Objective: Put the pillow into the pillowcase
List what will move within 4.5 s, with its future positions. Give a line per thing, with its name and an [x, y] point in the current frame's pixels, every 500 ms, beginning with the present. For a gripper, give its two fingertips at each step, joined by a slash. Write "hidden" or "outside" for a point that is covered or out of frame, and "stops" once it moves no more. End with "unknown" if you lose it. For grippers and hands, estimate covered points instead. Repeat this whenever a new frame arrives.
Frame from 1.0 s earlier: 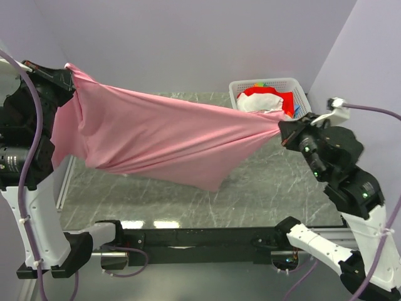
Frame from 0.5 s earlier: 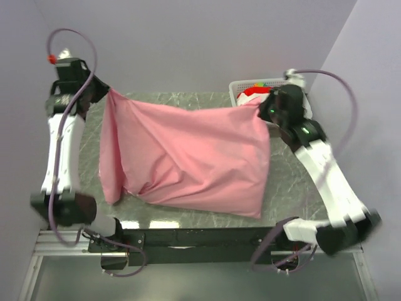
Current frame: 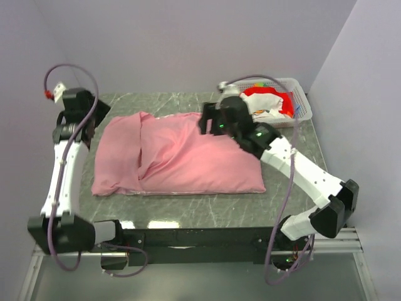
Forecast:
robot's left gripper: [97, 117]/[106, 105] [129, 170]/[136, 161] [139, 169]/[139, 169] [131, 167]/[131, 167] [127, 164]/[127, 164] [133, 167]/[133, 167] [142, 179]/[143, 178] [142, 181]/[151, 167] [122, 136]/[139, 123] [133, 145]/[151, 136]
robot's right gripper: [199, 123]/[216, 121] [136, 170]/[148, 161] [143, 171]/[151, 164] [142, 163]/[142, 163] [131, 161]/[131, 161] [127, 155]/[138, 154] [142, 128]/[156, 127] [154, 131]/[168, 128] [179, 100]/[200, 99] [228, 148]/[247, 150]

